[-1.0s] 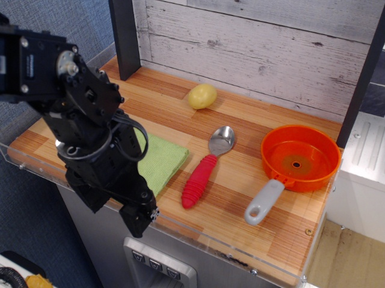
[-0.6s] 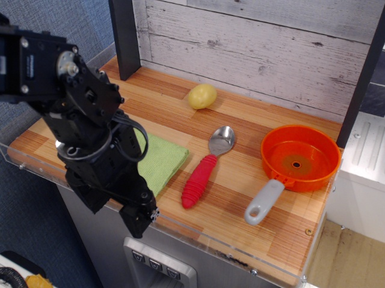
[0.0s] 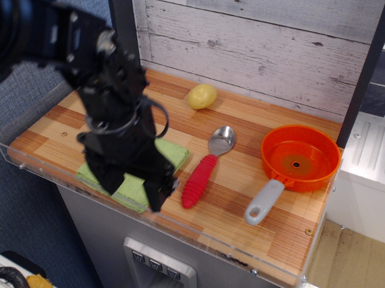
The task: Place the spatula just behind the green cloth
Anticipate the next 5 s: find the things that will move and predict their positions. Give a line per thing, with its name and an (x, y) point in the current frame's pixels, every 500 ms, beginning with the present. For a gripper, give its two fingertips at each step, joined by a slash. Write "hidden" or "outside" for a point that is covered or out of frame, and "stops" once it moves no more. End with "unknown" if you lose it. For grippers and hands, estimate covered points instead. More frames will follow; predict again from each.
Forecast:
red-handled metal spoon: (207, 167) (207, 167) (207, 167) (207, 167) (207, 167) (206, 168) (203, 156) (167, 131) (143, 116) (141, 108) (142, 104)
black robot gripper: (111, 193)/(156, 211) (142, 175)/(184, 189) (167, 172)/(205, 184) (183, 180)/(209, 187) (179, 181)/(219, 194) (185, 180)/(211, 190) (182, 168)/(206, 178) (149, 148)/(174, 154) (135, 143)/(161, 139) (140, 131)/(162, 121) (149, 121)/(164, 106)

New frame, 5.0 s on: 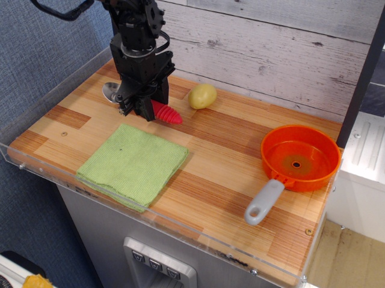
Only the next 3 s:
black robot gripper: (149, 121)/(164, 106) (147, 124)/(160, 110) (145, 126)/(161, 109) (140, 125)/(163, 104) (133, 113)/(160, 91) (107, 98)/(146, 83) (81, 88)/(125, 76)

